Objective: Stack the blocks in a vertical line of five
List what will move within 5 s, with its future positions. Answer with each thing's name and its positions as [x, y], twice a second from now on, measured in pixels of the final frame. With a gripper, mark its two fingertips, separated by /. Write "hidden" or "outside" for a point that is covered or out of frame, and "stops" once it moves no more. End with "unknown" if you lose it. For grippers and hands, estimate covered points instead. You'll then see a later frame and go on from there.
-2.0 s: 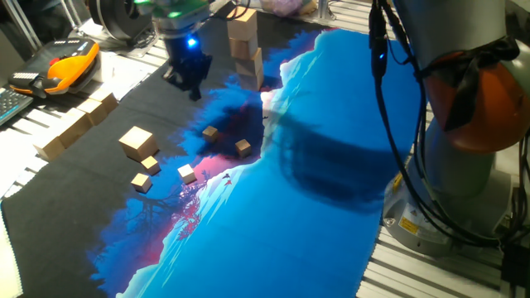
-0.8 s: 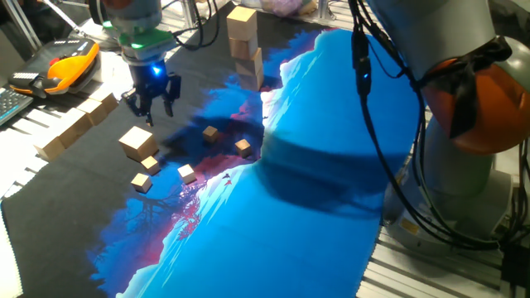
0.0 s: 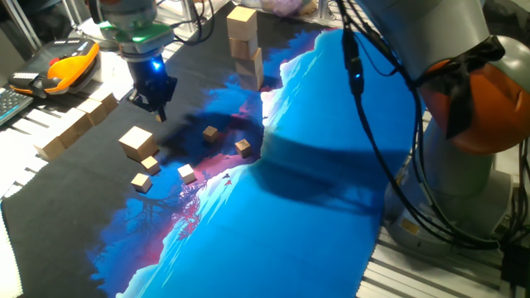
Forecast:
large wooden cube: [138, 143] [138, 143] [138, 143] [138, 143] [138, 143] [138, 143] [140, 143] [143, 139] [157, 116] [171, 98] [177, 94]
gripper: [161, 119]/[161, 119] [142, 125]/[152, 120] [123, 129]/[145, 119] [112, 136]/[143, 119] [114, 141]/[144, 124] [118, 146]/[146, 128] [124, 147]/[145, 132] [129, 141]/[145, 127] [141, 120]/[156, 107] [159, 97]/[173, 84] [166, 95]/[179, 82]

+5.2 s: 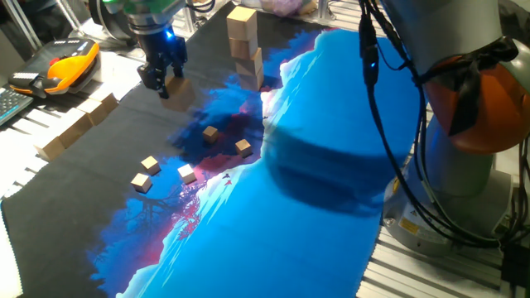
large wooden cube: [177, 94] [177, 94] [179, 90] [188, 62] [202, 36] [211, 22] [205, 26] [206, 25] [214, 4] [226, 0] [234, 0]
gripper: [166, 95]/[180, 82] [165, 95]/[180, 82] [166, 93]/[182, 80] [177, 62]/[191, 51] [191, 32]/[204, 21] [201, 20]/[213, 10] [193, 24]/[208, 14] [193, 24]/[208, 13] outside outside outside

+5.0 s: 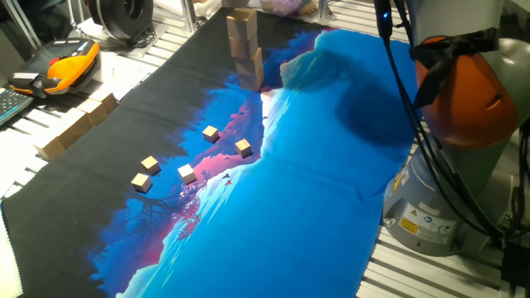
gripper: outside outside outside outside outside outside outside [235, 2]/outside stops

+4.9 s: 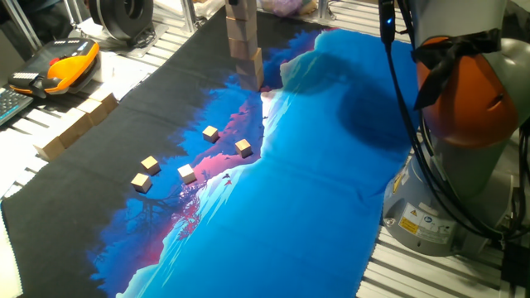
gripper: [234, 2]/outside [234, 3]/outside [233, 3]/outside [231, 2]/outside outside outside [214, 5]/outside [214, 17]/[215, 16] [214, 43]/[214, 43] [216, 62]/[216, 62] [218, 65]/[218, 65]

